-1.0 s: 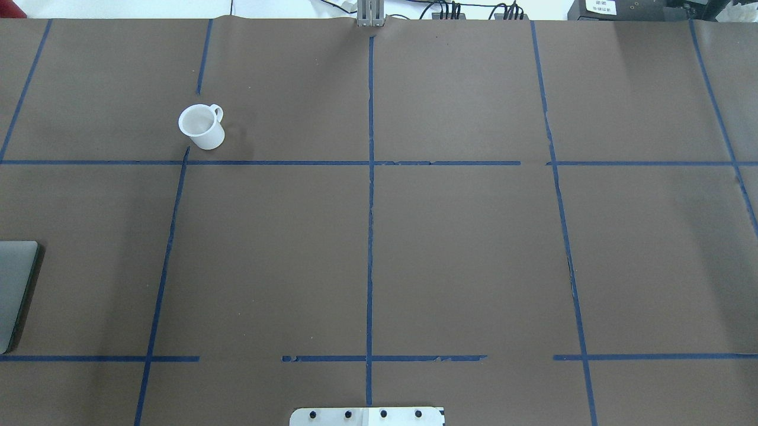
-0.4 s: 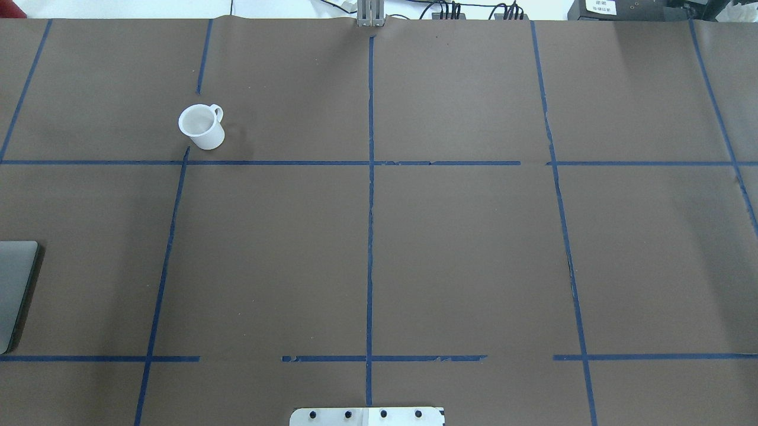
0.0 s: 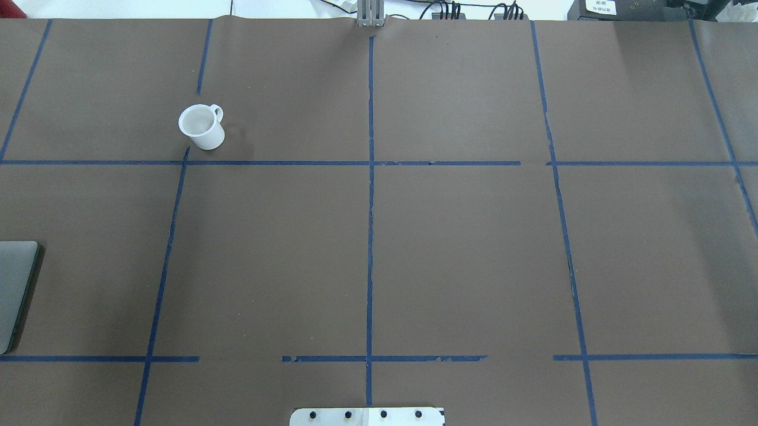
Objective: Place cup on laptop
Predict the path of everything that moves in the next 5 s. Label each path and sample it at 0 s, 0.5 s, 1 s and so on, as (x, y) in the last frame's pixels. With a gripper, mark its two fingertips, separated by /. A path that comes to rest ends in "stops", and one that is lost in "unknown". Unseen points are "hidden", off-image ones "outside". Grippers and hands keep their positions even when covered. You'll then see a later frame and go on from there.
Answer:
white cup: (203, 127) (203, 127) (203, 127) (203, 127) (205, 131) (207, 135) (177, 124) (135, 107) (70, 106) hidden hidden
robot's left gripper: outside (33, 127)/(68, 138) (139, 90)/(175, 97) (193, 83)/(231, 90) (207, 103)/(242, 111) (216, 117)/(238, 122) (223, 114)/(229, 115) (185, 78)/(193, 79) (60, 90)/(69, 92) outside outside

